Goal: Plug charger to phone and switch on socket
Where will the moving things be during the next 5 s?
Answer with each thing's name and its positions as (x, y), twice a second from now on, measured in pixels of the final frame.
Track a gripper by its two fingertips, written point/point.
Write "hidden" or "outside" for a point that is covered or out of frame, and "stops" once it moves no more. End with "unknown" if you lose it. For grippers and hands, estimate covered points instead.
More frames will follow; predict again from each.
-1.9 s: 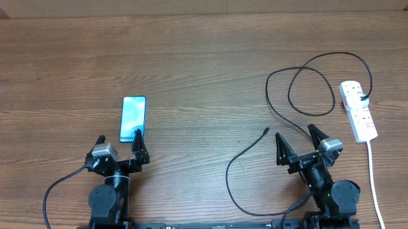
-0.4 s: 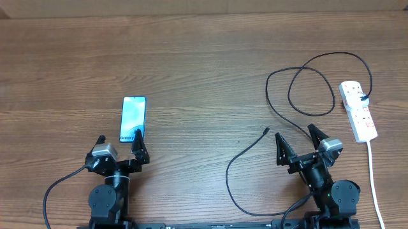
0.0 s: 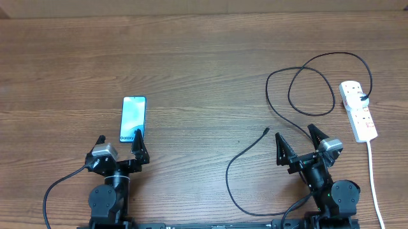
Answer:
robot's left gripper: (105, 136)/(137, 131) (105, 136)/(137, 131) (105, 136)/(137, 131) (105, 136)/(137, 131) (105, 136)/(137, 131) (105, 136)/(137, 131) (105, 136)/(137, 131) (107, 134)/(139, 131) (80, 115)/(124, 112) (97, 79)/(137, 76) (117, 93)/(151, 92)
robot's right gripper: (279, 134)/(309, 126) (279, 134)/(309, 126) (279, 134)/(309, 126) (279, 134)/(309, 126) (279, 134)/(309, 126) (279, 134)/(309, 126) (279, 134)/(309, 126) (279, 134)/(309, 126) (294, 124)/(325, 122) (281, 95)/(310, 98) (257, 113)/(279, 121)

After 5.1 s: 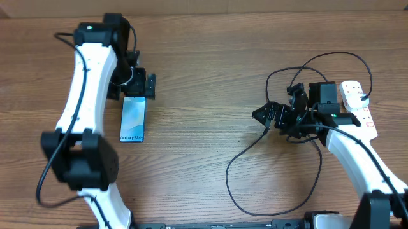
blue-screen smartphone: (133, 119) (133, 119) (133, 119) (134, 119) (137, 119) (142, 120) (147, 121) (153, 119) (174, 106) stops
robot's left gripper: (120, 99)/(153, 99) (124, 112)/(153, 112) (119, 120)/(148, 119) (124, 118)/(150, 115) (128, 114)/(154, 109) (133, 112)/(160, 111) (138, 118)/(157, 118) (145, 115)/(165, 110) (154, 118)/(181, 111) (159, 110)/(185, 101) (159, 119)/(186, 110)
robot's right gripper: (254, 116)/(275, 124) (251, 122)/(270, 132) (251, 125)/(270, 135) (252, 129)/(274, 145) (241, 134)/(264, 147) (235, 136)/(258, 149) (235, 136)/(258, 149) (235, 135)/(258, 148) (235, 135)/(258, 148) (235, 135)/(257, 147) (242, 134)/(266, 148)

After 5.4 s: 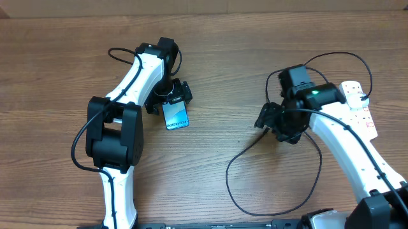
black charger cable plug: (266, 131) hidden hidden hidden hidden hidden hidden hidden (235, 130) (227, 133) (224, 134)
robot's left gripper: (159, 113)/(186, 103) (160, 113)/(186, 104) (160, 112)/(187, 103) (159, 112)/(186, 103) (159, 112)/(186, 103) (159, 112)/(186, 103) (159, 112)/(186, 103) (159, 112)/(186, 103) (159, 111)/(187, 104) (166, 102)/(193, 95) (164, 101)/(191, 93)
robot's right gripper: (257, 127)/(277, 136) (265, 139)/(273, 145) (263, 137)/(271, 143) (266, 137)/(270, 140) (267, 134)/(271, 137) (268, 136)/(273, 140) (269, 139)/(270, 140) (266, 140)/(269, 142) (239, 135)/(239, 135) (226, 143)/(226, 143) (226, 143)/(226, 143)

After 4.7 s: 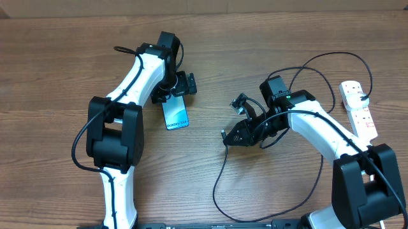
blue-screen smartphone: (174, 106) (173, 107) (171, 110) (168, 113) (168, 114) (168, 114) (172, 112) stops
robot's left gripper: (166, 100)/(193, 93) (163, 101)/(189, 94) (160, 109)/(187, 102) (155, 118)/(182, 112) (153, 115)/(180, 109) (157, 118)/(182, 110) (160, 114)/(185, 112) (160, 117)/(187, 110) stops
robot's right gripper: (226, 143)/(226, 143) (226, 143)/(226, 143) (226, 143)/(226, 143) (226, 144)/(226, 144) (226, 144)/(226, 144) (226, 144)/(226, 144) (226, 145)/(227, 145) (229, 141)/(234, 140) (226, 143)/(237, 142) (220, 138)/(229, 137) (241, 139)/(251, 139)

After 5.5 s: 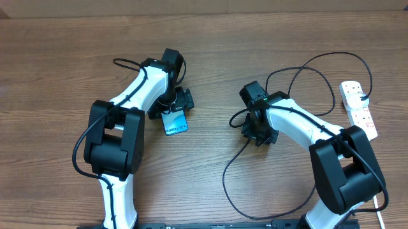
black charger cable plug: hidden hidden hidden hidden (231, 127) (209, 140) (208, 139) (208, 139) (208, 140) (211, 140) (218, 142)
robot's left gripper: (160, 117)/(187, 110) (160, 117)/(187, 110) (160, 117)/(187, 110) (160, 117)/(187, 110) (160, 117)/(187, 110) (162, 113)/(188, 105) (163, 110)/(190, 103) (162, 121)/(184, 117) (161, 124)/(184, 121) (160, 124)/(186, 120) (161, 122)/(187, 118)
robot's right gripper: (252, 137)/(261, 140) (249, 135)/(256, 137) (251, 133)/(253, 134) (252, 132)/(252, 132) (230, 137)/(230, 137) (211, 145)/(211, 145) (210, 144)/(210, 144) (210, 144)/(210, 144) (210, 145)/(210, 145) (210, 145)/(210, 145) (220, 145)/(220, 145)

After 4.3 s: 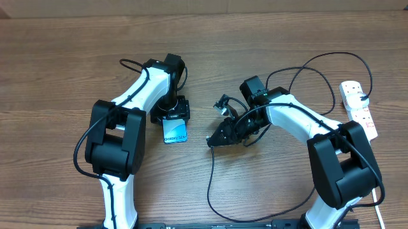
blue-screen smartphone: (173, 120) (174, 120) (174, 120) (175, 119) (186, 120) (195, 123) (194, 122) (198, 119) (205, 113) (206, 109) (206, 106)
black charger cable plug: (208, 140) (215, 141) (237, 140) (263, 138) (263, 138) hidden hidden (263, 138) stops
robot's left gripper: (163, 124)/(183, 121) (160, 124)/(186, 120) (161, 120)/(187, 115) (165, 119)/(185, 116) (177, 119)/(196, 113) (185, 122)/(204, 115) (185, 123)/(208, 113) (188, 122)/(209, 112) (210, 109)/(217, 99) (212, 100)/(213, 96) (215, 101)/(215, 97)
robot's right gripper: (210, 145)/(210, 145) (211, 145)/(211, 145) (249, 140)/(256, 142) (242, 111)/(270, 118) (203, 121)/(226, 124) (183, 126)/(200, 127) (193, 126)/(195, 126) (199, 122)/(199, 122) (207, 116)/(207, 116) (206, 106)/(206, 106) (203, 110)/(206, 113)

